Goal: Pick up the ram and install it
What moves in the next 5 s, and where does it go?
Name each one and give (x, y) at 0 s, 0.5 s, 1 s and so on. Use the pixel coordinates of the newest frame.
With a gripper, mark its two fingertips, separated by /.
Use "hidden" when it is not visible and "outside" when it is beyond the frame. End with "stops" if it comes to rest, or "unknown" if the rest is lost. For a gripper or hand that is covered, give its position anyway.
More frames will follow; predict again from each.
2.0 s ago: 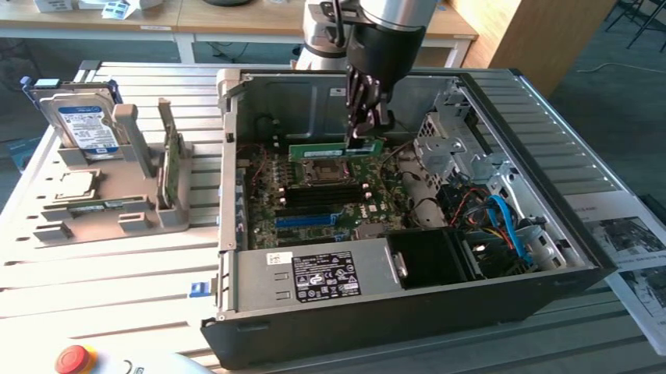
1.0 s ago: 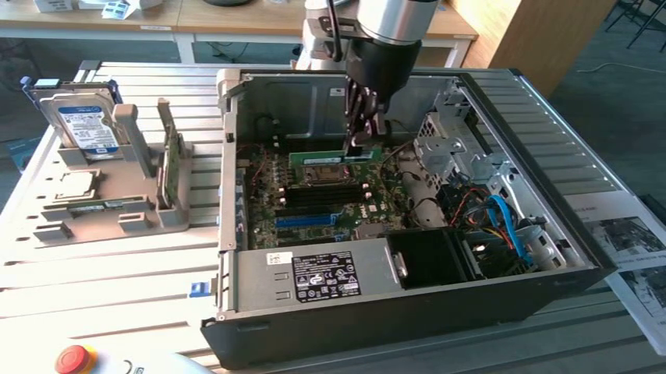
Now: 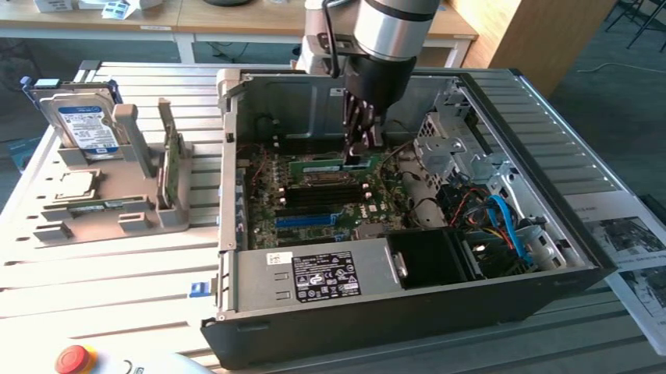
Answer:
green RAM stick: (334, 167) (334, 172) (334, 176) stops
gripper: (348, 163)/(348, 163) (347, 167)/(348, 168) (346, 171)/(347, 172) (346, 175)/(346, 176) (345, 179)/(345, 180) (345, 179)/(345, 180) (345, 179)/(345, 180) (345, 179)/(345, 180) (344, 178)/(344, 179) stops

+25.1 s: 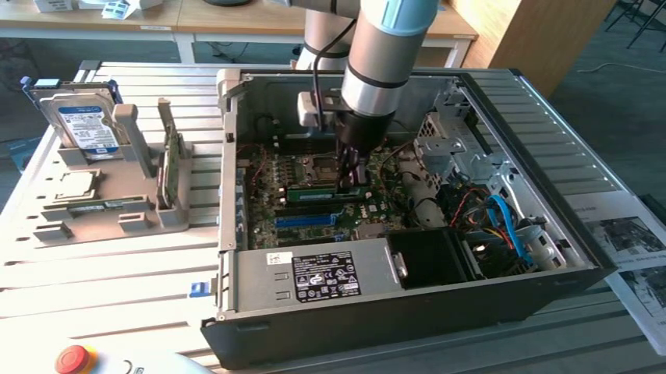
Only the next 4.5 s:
gripper: (340, 192)/(340, 193) (340, 192)/(340, 193) (340, 193)/(340, 193) (340, 193)/(340, 193) (340, 192)/(340, 194) (338, 187)/(341, 199) (338, 183)/(342, 202) (338, 181)/(342, 200) (340, 170)/(345, 189) (342, 164)/(346, 183)

